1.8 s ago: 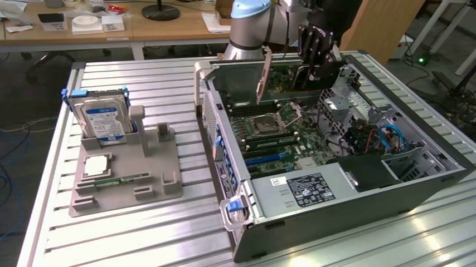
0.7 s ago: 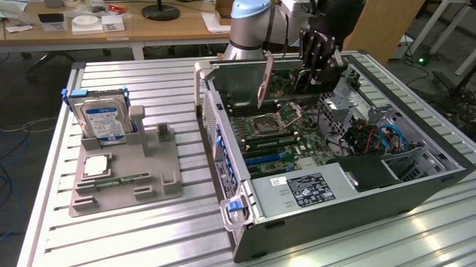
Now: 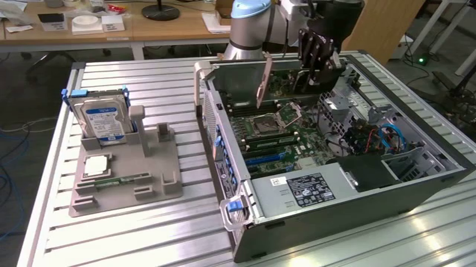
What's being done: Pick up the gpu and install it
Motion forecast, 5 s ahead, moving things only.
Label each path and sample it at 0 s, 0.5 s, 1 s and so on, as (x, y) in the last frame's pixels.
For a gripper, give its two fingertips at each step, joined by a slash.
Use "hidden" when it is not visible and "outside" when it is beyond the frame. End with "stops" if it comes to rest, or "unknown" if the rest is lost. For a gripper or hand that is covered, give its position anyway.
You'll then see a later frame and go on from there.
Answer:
graphics card: (299, 82) (298, 83) (296, 84) (295, 87) (294, 89) (294, 91) (294, 93) stops
gripper: (303, 85)/(306, 90) (301, 84)/(305, 90) (300, 85)/(304, 91) (298, 87)/(302, 93) (297, 90)/(301, 96) (298, 92)/(302, 98) (298, 94)/(302, 100) stops

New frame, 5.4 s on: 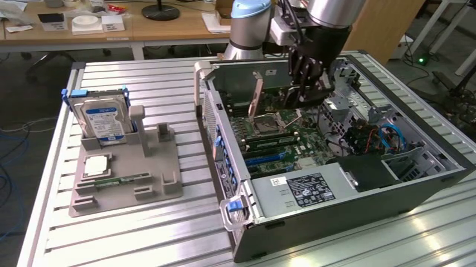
graphics card: (289, 98) (287, 101) (286, 103) (286, 105) (286, 107) (285, 108) (284, 109) (283, 110) (282, 111) (281, 114) (279, 116)
gripper: (294, 99)/(298, 105) (292, 103)/(295, 109) (292, 105)/(295, 111) (293, 107)/(296, 113) (292, 108)/(295, 115) (292, 110)/(295, 116) (290, 111)/(293, 118) (289, 112)/(292, 118) (289, 113)/(292, 119) (288, 114)/(291, 121) (285, 117)/(288, 123)

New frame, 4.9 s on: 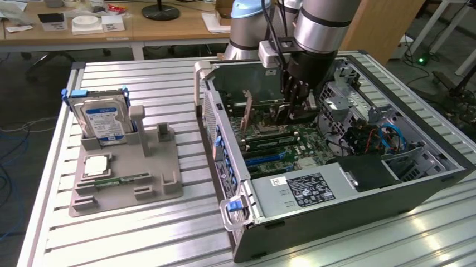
graphics card: (279, 116) (278, 118) (277, 120) (277, 124) (278, 128) (278, 129) (277, 131) stops
gripper: (286, 116)/(289, 122) (284, 118)/(287, 125) (283, 120)/(286, 127) (283, 125)/(285, 132) (284, 129)/(287, 135) (284, 130)/(287, 137) (283, 131)/(286, 138) stops

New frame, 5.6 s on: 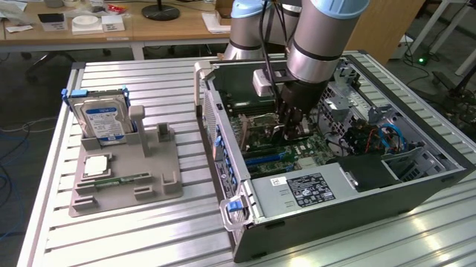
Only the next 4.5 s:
graphics card: (274, 134) (274, 135) (273, 136) (272, 137) (271, 138) (270, 140) (269, 141) stops
gripper: (280, 136)/(283, 142) (279, 137)/(282, 144) (279, 138)/(282, 144) (278, 138)/(281, 144) (278, 139)/(280, 146) (277, 141)/(280, 148) (276, 142)/(279, 149) stops

